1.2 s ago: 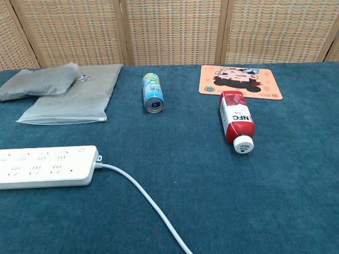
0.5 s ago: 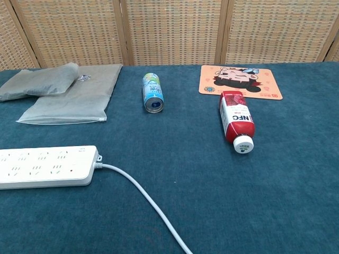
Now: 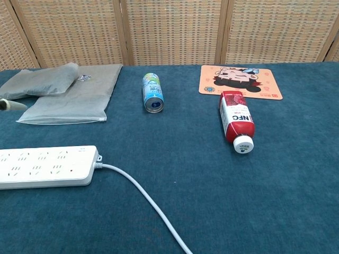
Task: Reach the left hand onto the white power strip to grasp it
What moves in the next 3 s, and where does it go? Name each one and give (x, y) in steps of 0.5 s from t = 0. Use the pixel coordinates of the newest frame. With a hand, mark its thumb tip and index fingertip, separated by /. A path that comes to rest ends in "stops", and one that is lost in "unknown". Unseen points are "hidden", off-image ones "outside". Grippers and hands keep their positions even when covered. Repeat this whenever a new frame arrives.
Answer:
black and silver robot hand: (0, 126)/(26, 108) (25, 144)/(61, 137) (44, 150)/(73, 153) (48, 155)/(76, 158) (48, 157)/(75, 160) (0, 79)/(16, 58) outside

